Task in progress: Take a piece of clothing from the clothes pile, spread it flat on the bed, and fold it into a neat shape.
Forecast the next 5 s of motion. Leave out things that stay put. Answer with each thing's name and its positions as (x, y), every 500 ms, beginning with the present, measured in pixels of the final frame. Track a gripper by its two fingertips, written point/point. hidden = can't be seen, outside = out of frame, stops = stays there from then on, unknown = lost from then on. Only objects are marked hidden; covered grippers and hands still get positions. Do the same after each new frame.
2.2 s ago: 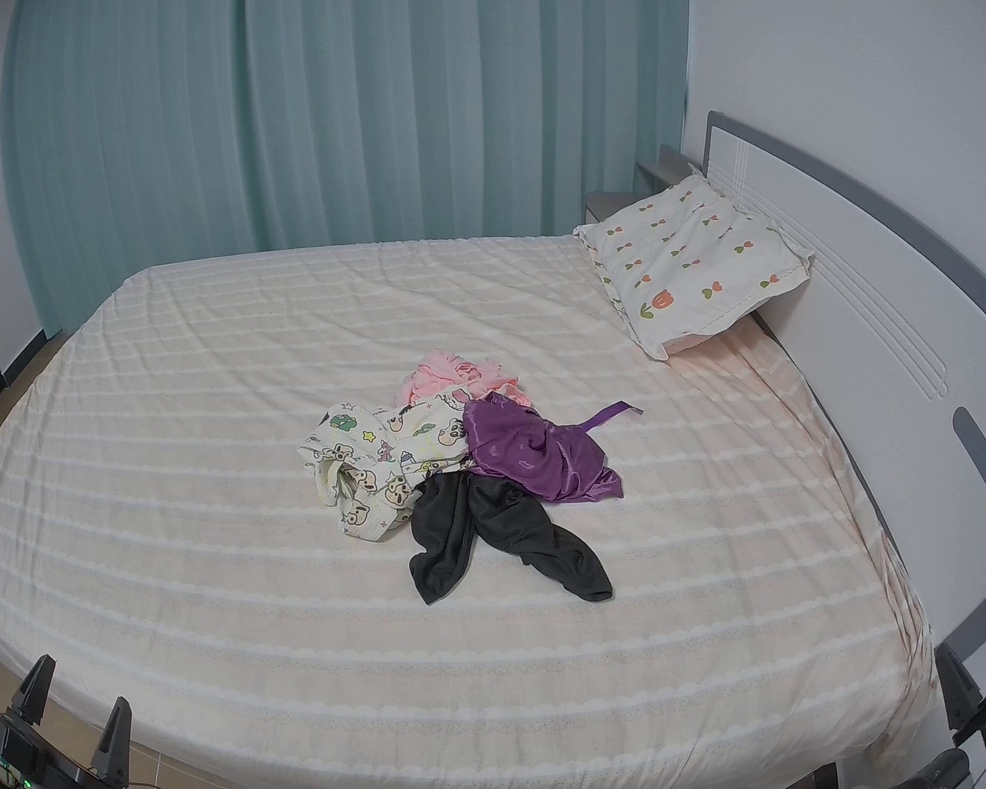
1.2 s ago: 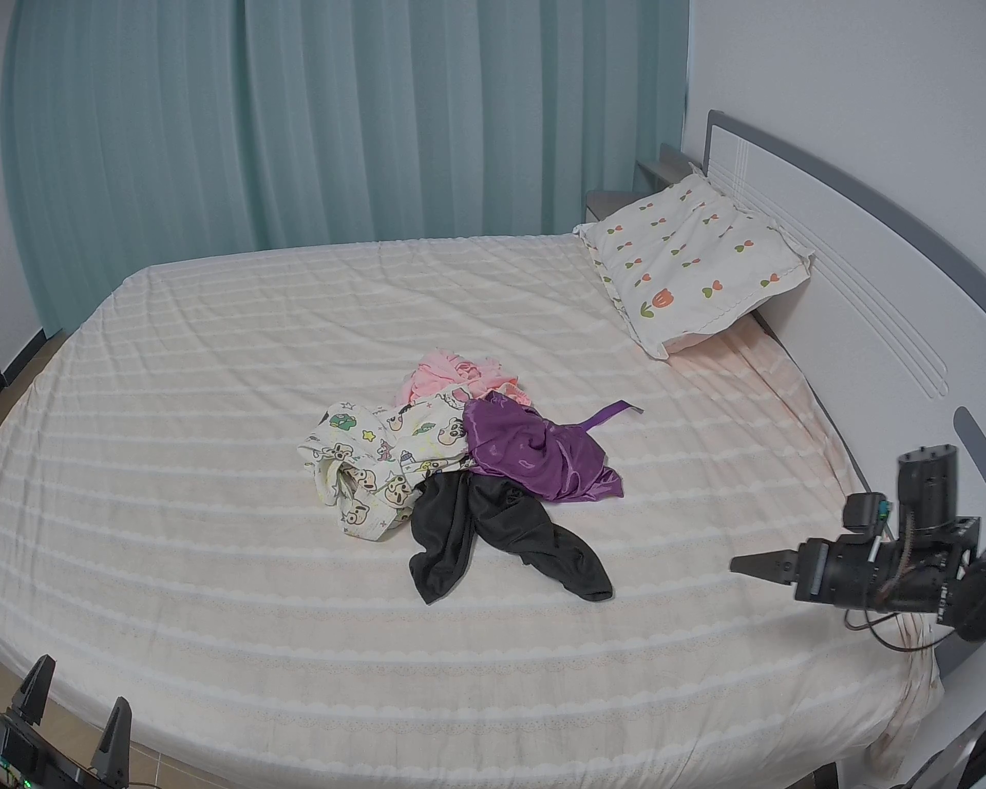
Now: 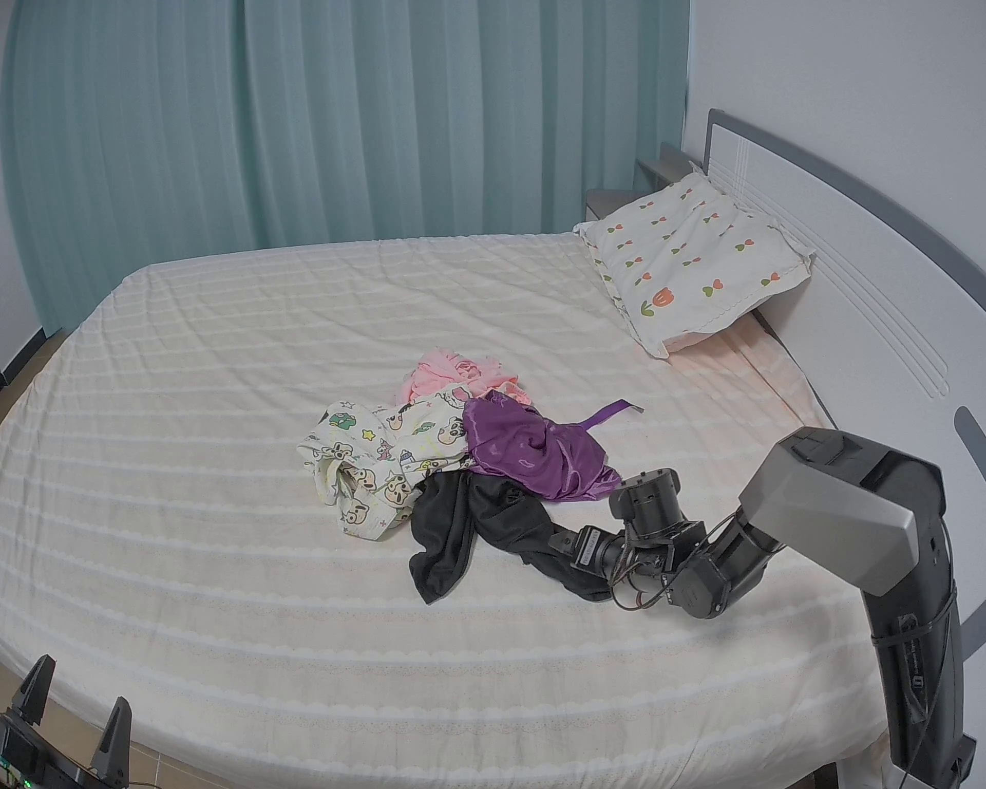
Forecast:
black T-shirt: (493, 525) (493, 525) (500, 530) (517, 541) (525, 546) stops
robot's left gripper: (51, 658)/(122, 699) (51, 658)/(122, 699) (51, 658)/(122, 699) (51, 657)/(125, 702) (33, 631)/(104, 685) (112, 605)/(185, 653) (240, 614)/(314, 627) (334, 609)/(412, 609) (376, 583)/(447, 574) (396, 564)/(463, 551) (433, 574)/(437, 573)
robot's right gripper: (557, 538)/(614, 561) (544, 558)/(575, 569) (570, 570)/(574, 572) (611, 585)/(614, 587) (622, 600)/(625, 603) stops

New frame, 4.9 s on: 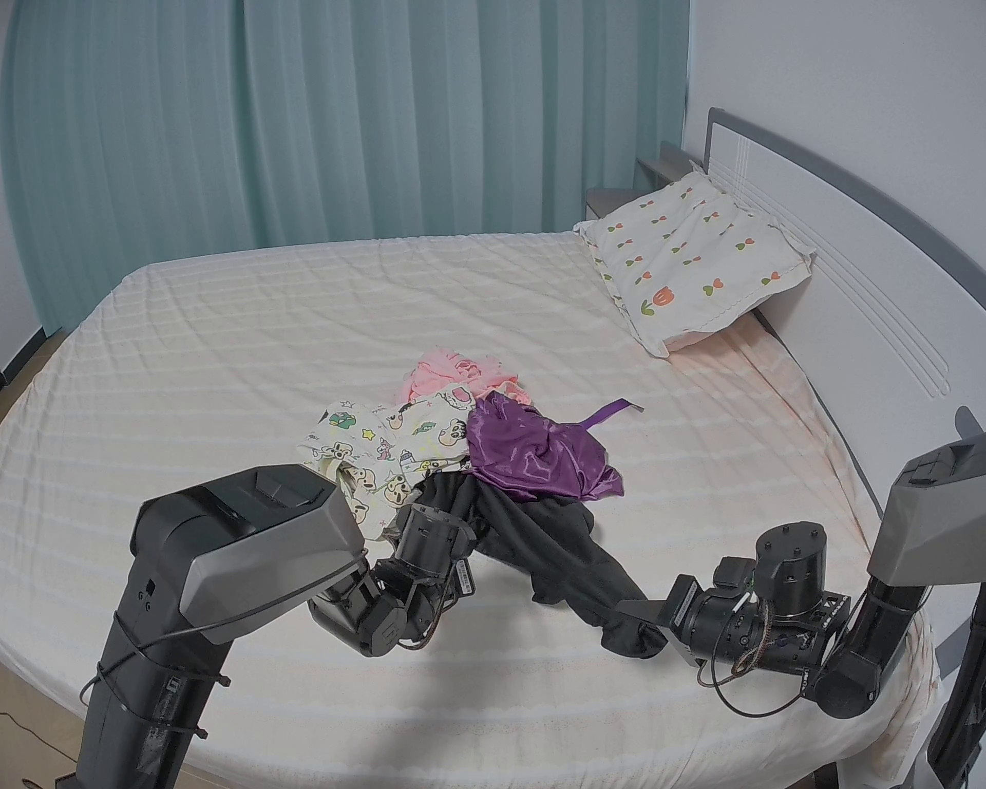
black T-shirt: (525, 547) (536, 531) (546, 515) (543, 524) (531, 550) (524, 564) (526, 559) (536, 559) (550, 567) (562, 574) (565, 575)
robot's left gripper: (434, 567)/(439, 566) (412, 525)/(417, 523) (317, 366)/(322, 362) (318, 474)/(322, 470) (327, 512)/(331, 508) (323, 525)/(327, 521) (310, 516)/(314, 512) (307, 516)/(310, 512) (304, 518)/(308, 515) (302, 519)/(306, 515) (294, 513)/(298, 509)
robot's right gripper: (620, 605)/(622, 608) (624, 548)/(626, 551) (734, 316)/(733, 320) (696, 426)/(696, 429) (678, 466)/(679, 469) (678, 468)/(678, 471) (680, 459)/(680, 462) (680, 459)/(680, 463) (678, 462)/(678, 465) stops

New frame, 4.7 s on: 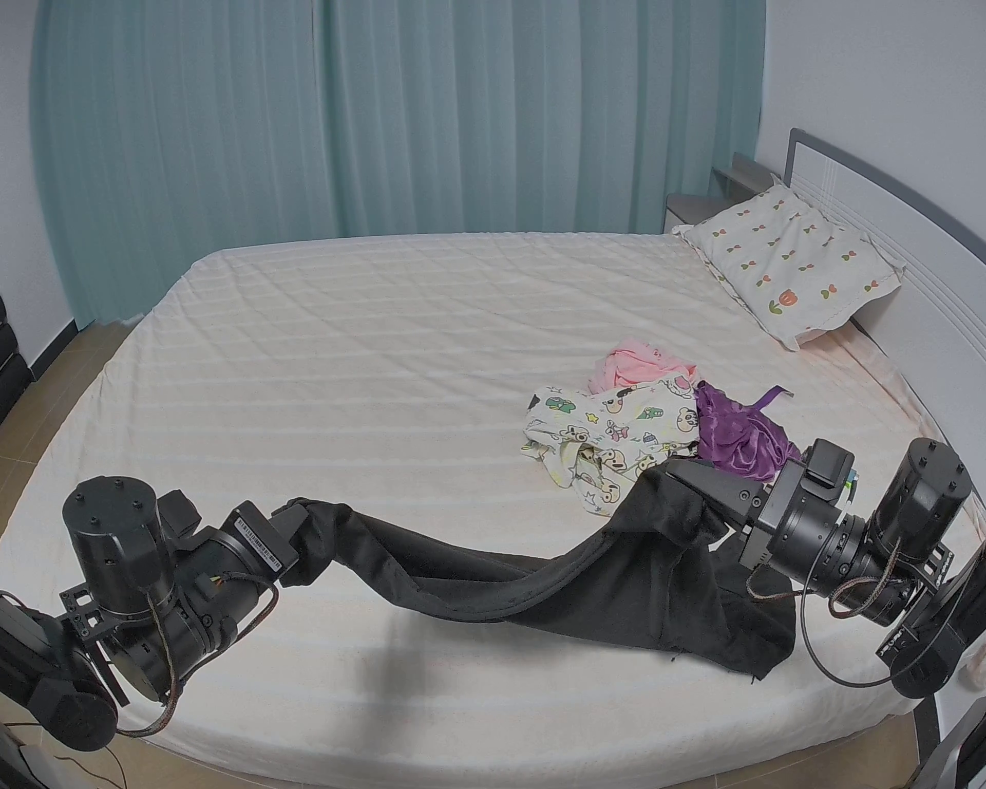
black T-shirt: (565, 576) (565, 575) (565, 575) (567, 576) (555, 569) (563, 526) (590, 423) (581, 462) (562, 501) (561, 538) (564, 573)
robot's left gripper: (297, 516)/(301, 512) (294, 513)/(298, 509) (295, 514)/(299, 511) (302, 523)/(305, 519) (308, 529)/(312, 526) (248, 439)/(251, 433) (259, 367)/(263, 360) (317, 400)/(322, 394) (331, 421)/(335, 416) (348, 424)/(352, 420) (367, 463)/(374, 455)
robot's right gripper: (674, 466)/(674, 469) (673, 466)/(673, 469) (673, 466)/(674, 469) (684, 475)/(684, 478) (725, 507)/(723, 509) (850, 361)/(845, 366) (870, 67)/(868, 74) (763, 185)/(763, 190) (722, 246)/(723, 250) (705, 276)/(707, 280) (679, 324)/(681, 327)

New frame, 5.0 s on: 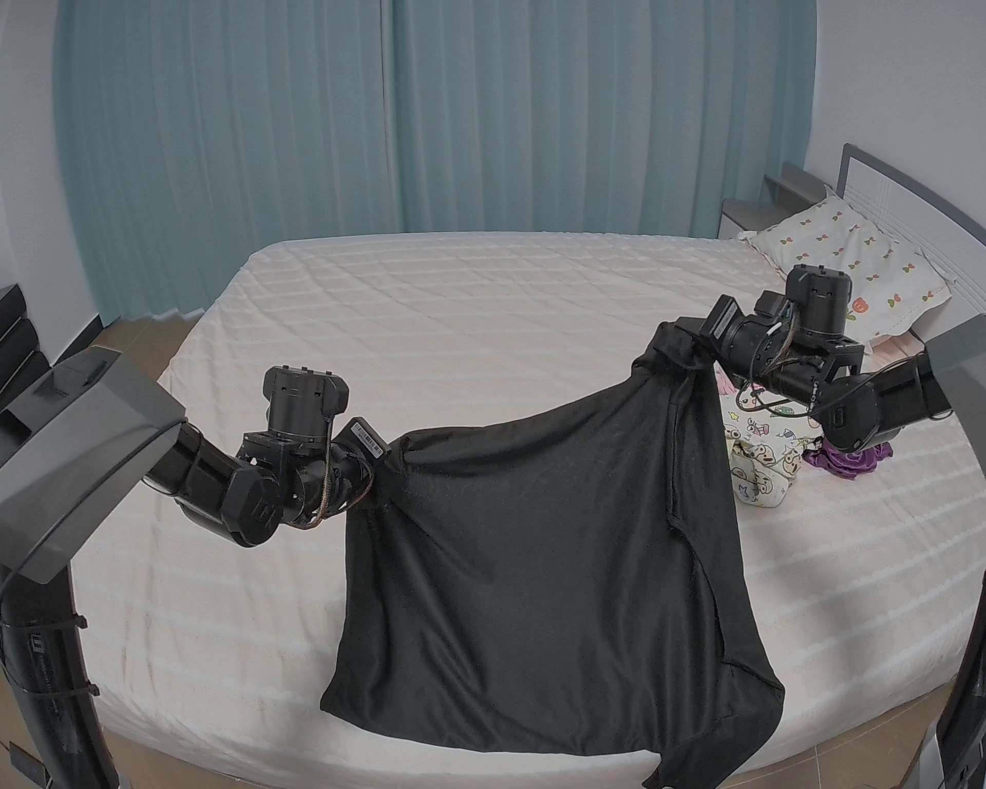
black T-shirt: (564, 573) (559, 608) (558, 615) (558, 615) (558, 615) (558, 615) (558, 615) (558, 615) (550, 607) (538, 598) (538, 600)
robot's left gripper: (367, 463)/(374, 455) (346, 496)/(390, 447) (345, 504)/(390, 456) (359, 507)/(406, 467) (364, 484)/(366, 482) (326, 470)/(328, 468) (355, 508)/(400, 469) (379, 505)/(392, 496) (335, 475)/(338, 473) (316, 460)/(318, 457) (293, 483)/(333, 439)
robot's right gripper: (679, 324)/(681, 327) (652, 342)/(693, 383) (656, 438)/(702, 472) (677, 478)/(721, 513) (661, 499)/(711, 526) (634, 526)/(690, 538) (644, 531)/(700, 544) (643, 534)/(699, 546) (644, 526)/(700, 539) stops

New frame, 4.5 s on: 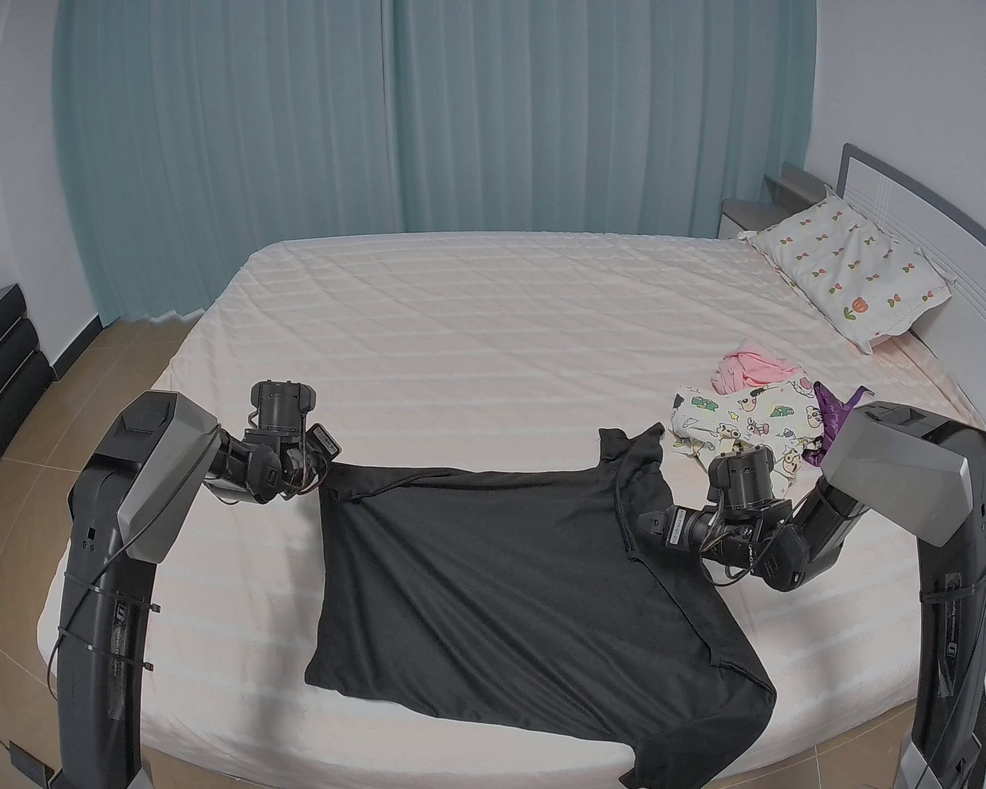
black T-shirt: (538, 598) (538, 600) (538, 603) (538, 603) (539, 603) (553, 600) (565, 598) (571, 591) (576, 579) (592, 583) (590, 570)
robot's left gripper: (316, 460)/(318, 457) (293, 483)/(333, 439) (291, 509)/(324, 455) (298, 521)/(328, 464) (298, 527)/(328, 470) (299, 536)/(329, 479) (298, 540)/(329, 484) (306, 546)/(339, 489) (315, 568)/(352, 509) (315, 582)/(354, 523) (324, 607)/(366, 550)
robot's right gripper: (643, 518)/(699, 532) (639, 522)/(696, 534) (620, 528)/(681, 533) (609, 531)/(667, 534) (656, 525)/(660, 526) (738, 490)/(740, 491) (767, 491)/(769, 492) (752, 482)/(791, 515) (767, 484)/(803, 519) (776, 481)/(808, 522) (782, 510)/(815, 551)

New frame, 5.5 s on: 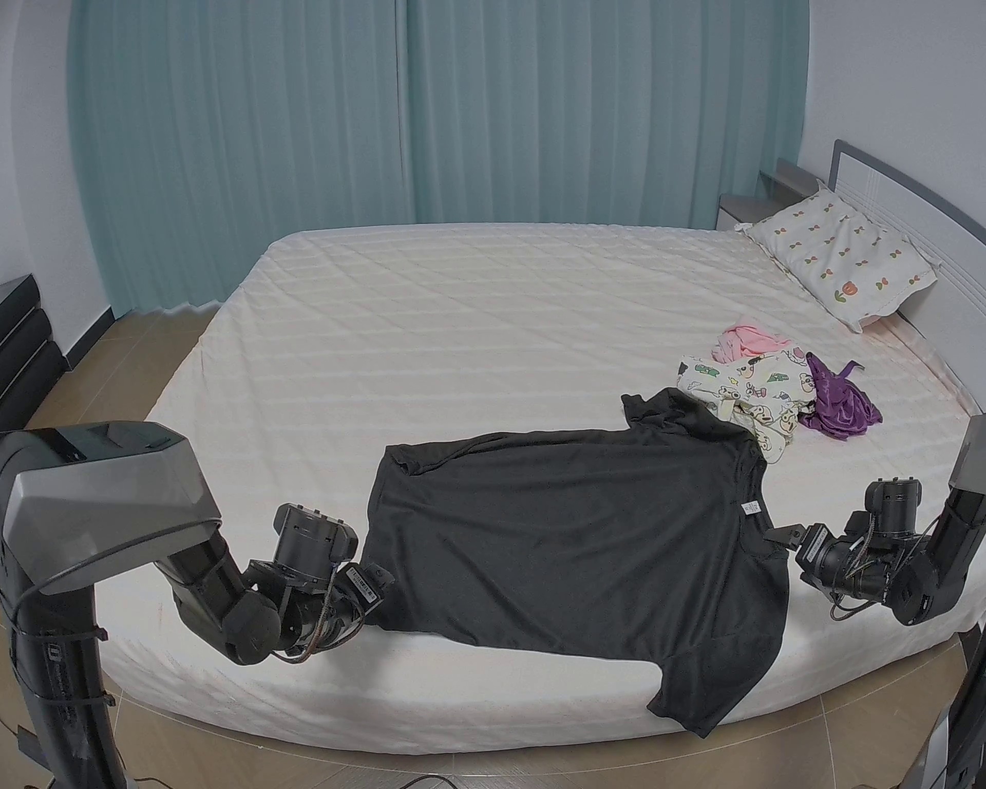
black T-shirt: (581, 546) (581, 546) (577, 550) (573, 556) (571, 562) (569, 571) (567, 575) (566, 580) (565, 603) (550, 609) (504, 610)
robot's left gripper: (335, 624)/(389, 580) (341, 619)/(397, 587) (343, 641)/(347, 640) (318, 666)/(322, 664) (319, 671)/(322, 670) (314, 690)/(318, 689) (288, 701)/(355, 684) (296, 644)/(358, 608) (300, 633)/(357, 591) (305, 630)/(362, 587) (304, 625)/(357, 579)
robot's right gripper: (769, 535)/(804, 574) (761, 550)/(798, 587) (747, 611)/(792, 628) (738, 617)/(786, 629) (755, 632)/(759, 633) (784, 642)/(788, 642) (766, 628)/(812, 634) (766, 559)/(801, 593) (758, 559)/(794, 593) (752, 565)/(789, 597) (748, 568)/(786, 600)

